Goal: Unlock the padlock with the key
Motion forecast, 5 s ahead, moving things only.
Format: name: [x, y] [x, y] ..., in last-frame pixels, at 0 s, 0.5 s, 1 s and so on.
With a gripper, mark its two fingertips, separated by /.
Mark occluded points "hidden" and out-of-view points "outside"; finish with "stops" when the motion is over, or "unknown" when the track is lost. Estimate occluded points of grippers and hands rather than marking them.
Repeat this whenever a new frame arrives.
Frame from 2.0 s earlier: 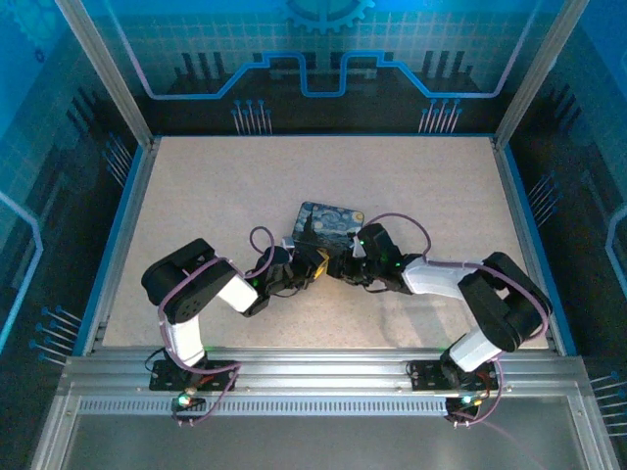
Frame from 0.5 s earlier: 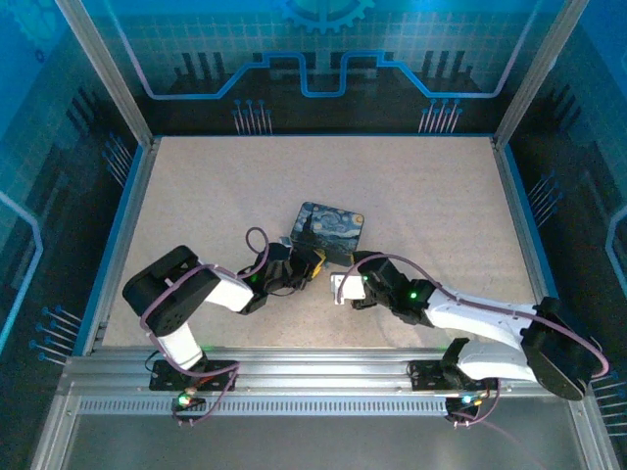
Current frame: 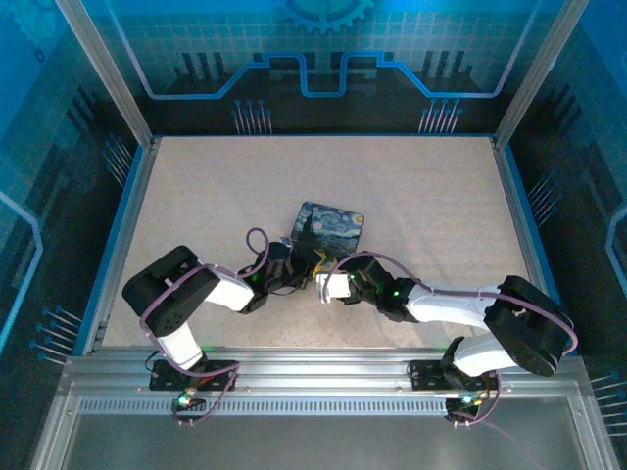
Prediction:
small blue padlock: [322, 260] [323, 260] hidden hidden hidden [327, 261] [331, 263] [336, 266] [338, 266] stops
robot's left gripper: [322, 261]/[323, 259] [323, 261]/[324, 258] [323, 261]/[324, 259] [323, 261]/[324, 258] [324, 260]/[324, 257] [319, 267]/[325, 254] [286, 250]/[297, 236] [274, 230]/[293, 217] [295, 223]/[313, 214] [295, 230]/[306, 224] [284, 242]/[294, 235]
robot's right gripper: [336, 280]/[337, 263] [331, 275]/[331, 262] [329, 271]/[329, 265] [329, 265]/[329, 265] [329, 264]/[329, 264] [333, 273]/[333, 273] [341, 273]/[341, 273] [345, 277]/[345, 277] [348, 276]/[348, 276] [352, 278]/[352, 278] [352, 281]/[359, 281]

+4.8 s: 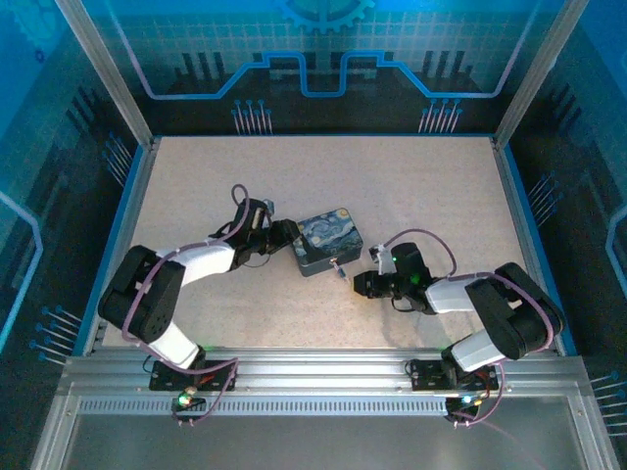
robot's right gripper: [352, 283]/[355, 283] [345, 271]/[356, 269] [332, 247]/[344, 247] [337, 259]/[346, 258] [334, 259]/[342, 259] [333, 258]/[338, 258] [331, 258]/[338, 257] [333, 259]/[337, 259] [334, 260]/[337, 260] [335, 262]/[335, 262] [341, 261]/[341, 261]

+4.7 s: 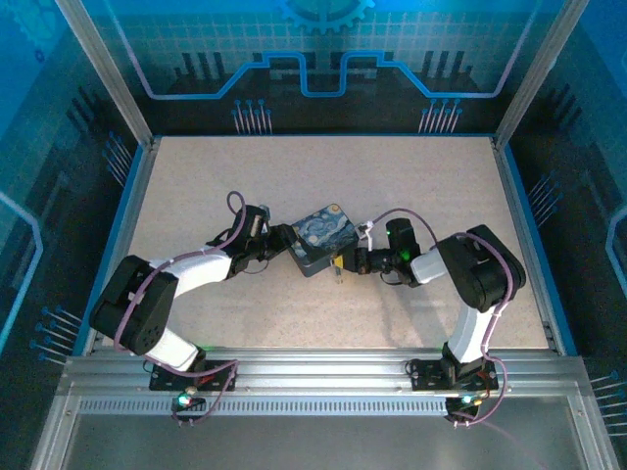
small blue padlock: [338, 269] [342, 267] [346, 266] [349, 263] [350, 258] [350, 252] [359, 247] [374, 268] [380, 291] [371, 307] [366, 307]
small silver key: [339, 280] [343, 279] [346, 277] [348, 274] [347, 267] [347, 262] [356, 256] [373, 276] [381, 301] [372, 319] [365, 318]
robot's left gripper: [284, 244]/[294, 237] [285, 249]/[295, 243] [288, 256]/[299, 249] [290, 259]/[302, 251] [290, 260]/[302, 252] [289, 261]/[303, 252] [285, 262]/[302, 252] [276, 251]/[294, 241] [254, 224]/[278, 215] [240, 231]/[266, 220] [221, 221]/[249, 210]
robot's right gripper: [336, 262]/[337, 262] [344, 260]/[344, 260] [348, 259]/[348, 259] [351, 255]/[351, 255] [352, 251]/[352, 251] [355, 244]/[355, 244] [361, 239]/[361, 239] [377, 248]/[377, 248] [382, 287]/[382, 287] [367, 299]/[374, 299] [383, 248]/[404, 247]

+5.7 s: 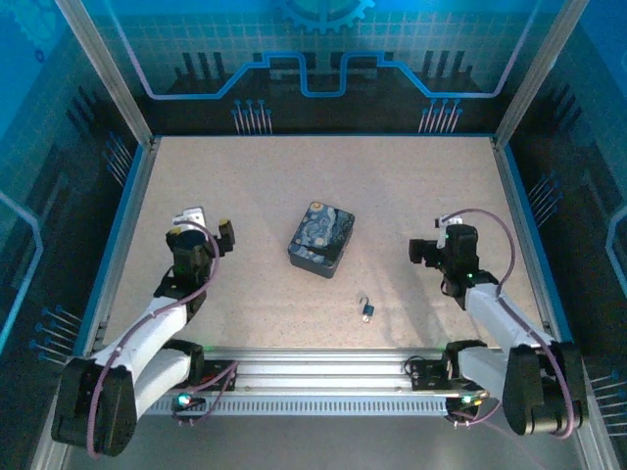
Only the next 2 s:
robot's left gripper: [184, 228]/[220, 222] [195, 230]/[228, 225] [200, 226]/[232, 223] [203, 218]/[235, 216] unknown
robot's right gripper: [418, 242]/[452, 242] [411, 225]/[445, 223] [408, 220]/[441, 217] [408, 220]/[441, 217] unknown

